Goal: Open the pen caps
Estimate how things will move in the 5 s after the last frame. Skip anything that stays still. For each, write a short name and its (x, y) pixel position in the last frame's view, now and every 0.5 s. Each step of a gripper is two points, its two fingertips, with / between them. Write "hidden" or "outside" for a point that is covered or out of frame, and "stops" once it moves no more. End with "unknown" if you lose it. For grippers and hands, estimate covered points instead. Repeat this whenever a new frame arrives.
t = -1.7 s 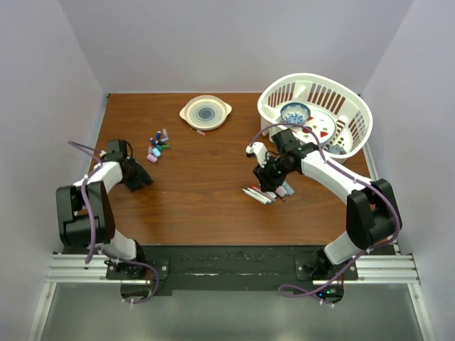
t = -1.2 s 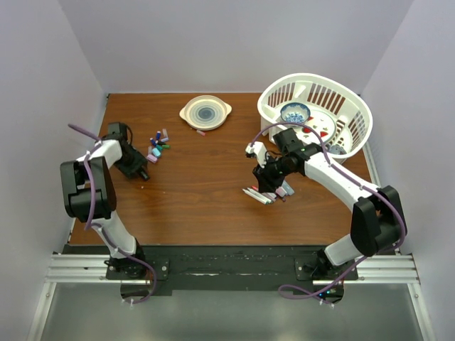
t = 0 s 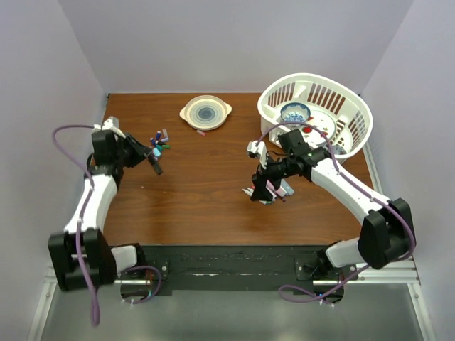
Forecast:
black highlighter with purple tip: (155, 165) (220, 179) (237, 182) (236, 186) (229, 196) (232, 204) (238, 201) (244, 198) (249, 200) stops
purple highlighter cap: (150, 155) (218, 167) (232, 167) hidden hidden hidden hidden (151, 165) (151, 165) (151, 165) hidden
robot's left gripper: (148, 153)/(152, 151) (221, 162)/(223, 162) (231, 170)/(234, 169) (233, 173)/(236, 172) (185, 145)/(188, 142) (156, 164)/(158, 160) (146, 169)/(149, 164) (140, 163)/(148, 148) (149, 149)/(163, 141) (155, 150)/(168, 145) (194, 156)/(198, 154)
robot's right gripper: (251, 199)/(255, 180) (238, 198)/(242, 183) (234, 190)/(240, 182) (235, 189)/(236, 188) (221, 211)/(222, 210) (232, 209)/(232, 207) (235, 207)/(235, 205) (241, 203)/(241, 201) (250, 205)/(251, 203) (251, 204)/(254, 199) (258, 185)/(261, 181)

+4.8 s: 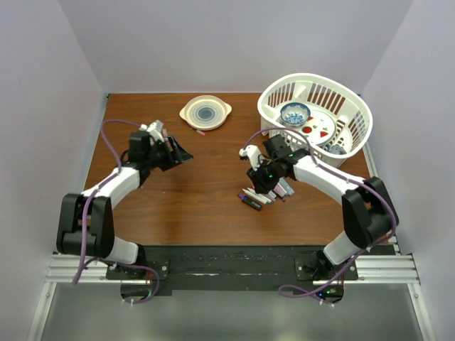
small pink pen cap: (200, 132) hidden hidden (202, 133) (198, 137) (186, 151) (181, 161) hidden hidden (170, 185) hidden
robot's left gripper: (181, 161)/(192, 156) (209, 144)/(209, 144) (210, 138)/(210, 138) (209, 129)/(209, 129) (200, 131)/(200, 131) (180, 133)/(185, 130) (167, 172)/(175, 167) (168, 190)/(174, 184) (166, 193)/(172, 187) (167, 189)/(168, 188) (171, 188)/(171, 187)

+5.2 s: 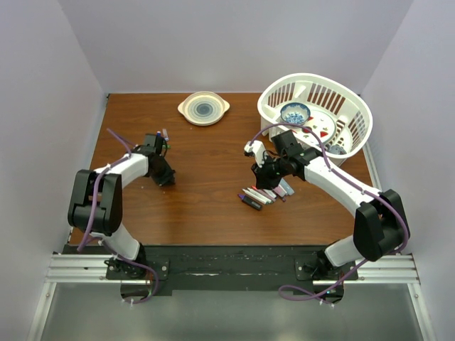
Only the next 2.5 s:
small pink pen cap: hidden (168, 168) (168, 160) (167, 154) stops
robot's left gripper: (173, 182)/(173, 182) (168, 173)/(168, 173) (168, 163)/(168, 163) (169, 161)/(171, 159) (145, 131)/(166, 127) (130, 123)/(156, 125)
robot's right gripper: (257, 187)/(258, 185) (257, 187)/(258, 185) (257, 187)/(258, 185) (259, 188)/(261, 185) (280, 160)/(289, 149) (315, 118)/(346, 113)

